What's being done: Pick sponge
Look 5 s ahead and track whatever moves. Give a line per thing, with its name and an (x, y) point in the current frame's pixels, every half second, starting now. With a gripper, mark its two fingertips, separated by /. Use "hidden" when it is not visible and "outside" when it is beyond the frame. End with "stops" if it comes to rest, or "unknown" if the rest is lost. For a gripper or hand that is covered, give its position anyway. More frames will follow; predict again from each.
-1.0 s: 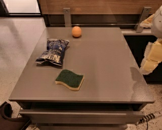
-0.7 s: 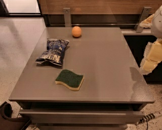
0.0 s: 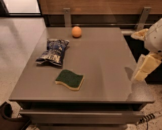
white robot gripper: (131, 36)/(133, 81) (121, 43)/(121, 87) (108, 47)/(108, 89) (100, 50)/(100, 90) (98, 53)/(97, 91) (90, 61)/(88, 96) (84, 63)/(82, 99) (80, 65)/(78, 99) (76, 67)/(74, 99) (74, 69)/(72, 94) (73, 72)/(70, 89)

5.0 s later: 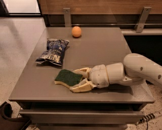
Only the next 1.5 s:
green and yellow sponge: (69, 79) (69, 79) (69, 79) (71, 70)
white robot gripper: (73, 72)/(70, 89) (73, 72)/(70, 89) (73, 72)/(70, 89) (76, 63)/(73, 80)

